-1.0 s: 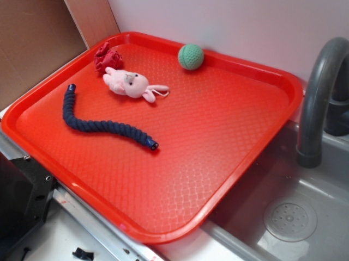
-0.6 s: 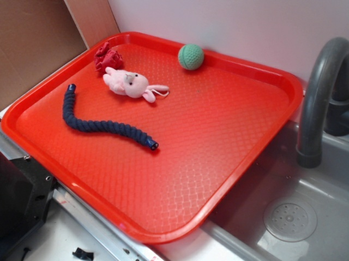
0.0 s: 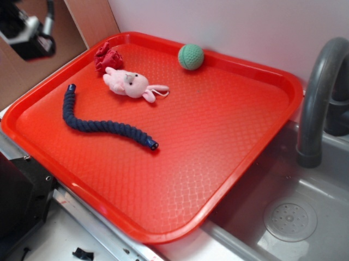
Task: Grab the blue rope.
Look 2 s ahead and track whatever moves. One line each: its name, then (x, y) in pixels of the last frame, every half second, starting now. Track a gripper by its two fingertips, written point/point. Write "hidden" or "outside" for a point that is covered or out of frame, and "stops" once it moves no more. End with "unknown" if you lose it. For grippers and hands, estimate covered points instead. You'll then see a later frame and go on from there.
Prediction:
robot's right gripper: outside/(40, 46) (25, 98)/(68, 79) (59, 130)/(96, 111) (73, 131)/(101, 115) (79, 123)/(96, 116)

